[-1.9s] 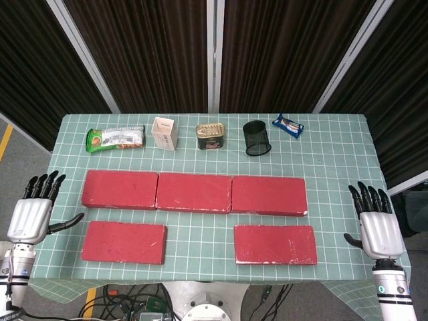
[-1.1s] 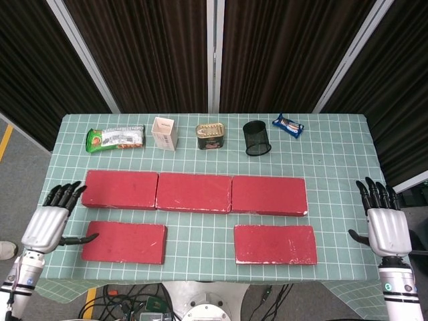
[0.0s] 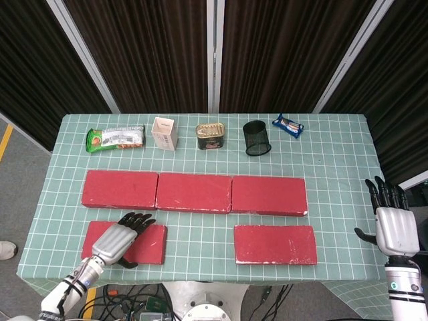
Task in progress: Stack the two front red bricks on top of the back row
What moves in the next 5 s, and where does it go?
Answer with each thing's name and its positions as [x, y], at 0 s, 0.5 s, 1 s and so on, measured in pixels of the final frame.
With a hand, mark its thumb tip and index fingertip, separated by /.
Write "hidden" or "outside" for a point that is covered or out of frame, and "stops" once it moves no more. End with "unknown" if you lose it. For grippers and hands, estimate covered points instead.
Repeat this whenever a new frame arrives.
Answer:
red brick: [124, 242] [124, 241] [124, 241] [124, 241] [126, 239] [126, 233] [129, 206] [141, 191] [148, 188] stops
left robot hand: [138, 264]/[155, 221] [138, 263]/[154, 220] [136, 263]/[151, 219] [135, 263]/[149, 218] [135, 261]/[149, 216] [136, 255]/[149, 210] [138, 228]/[153, 183] [149, 212]/[166, 171] [157, 208]/[173, 167] stops
right robot hand: [355, 229]/[366, 180] [355, 229]/[365, 180] [355, 229]/[365, 180] [354, 229]/[365, 180] [357, 228]/[369, 179] [359, 227]/[373, 178] [362, 227]/[377, 178] [365, 226]/[381, 177] stops

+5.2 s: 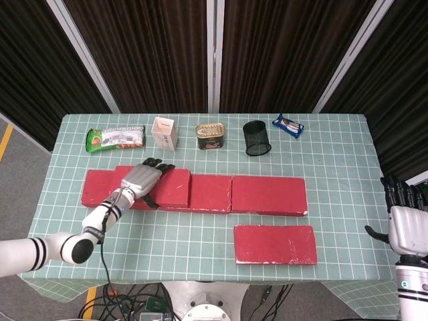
left robot hand: [159, 206]/[175, 166] [159, 208]/[176, 167] [159, 207]/[176, 167] [159, 208]/[177, 167] [156, 208]/[174, 167] [130, 212]/[141, 167] [69, 233]/[64, 184] [62, 244]/[56, 195] stops
right robot hand: [366, 227]/[381, 178] [366, 227]/[381, 178] [366, 227]/[381, 178] [366, 227]/[381, 179] [365, 227]/[379, 179] [354, 232]/[363, 183] [316, 254]/[308, 204] [293, 269]/[278, 223] [287, 268]/[274, 223] [284, 266]/[271, 222] [284, 260]/[271, 215]

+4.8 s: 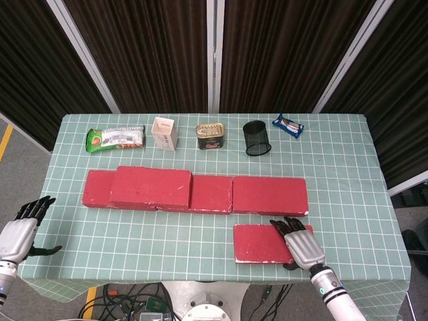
red brick: [274, 244] [275, 230] [265, 200] [248, 187] [240, 189] [236, 190] [233, 190] stops
right robot hand: [284, 265]/[270, 221] [284, 252]/[272, 207] [275, 221]/[262, 176] [258, 207]/[244, 164] [249, 208]/[236, 165] [245, 208]/[232, 166] [242, 209]/[229, 166] [240, 209]/[227, 167] stops

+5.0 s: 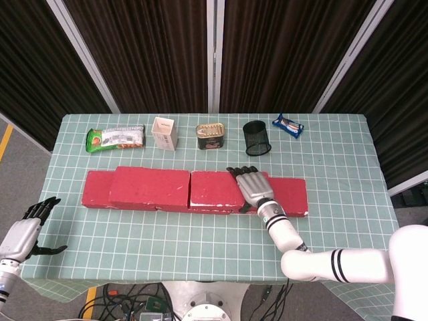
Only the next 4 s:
right robot hand: [239, 211]/[227, 169] [238, 211]/[226, 169] [240, 213]/[227, 169] [240, 213]/[227, 169] [271, 205]/[262, 156] [276, 205]/[270, 160] [272, 206]/[265, 160] [270, 207]/[263, 161] [280, 207]/[274, 160]

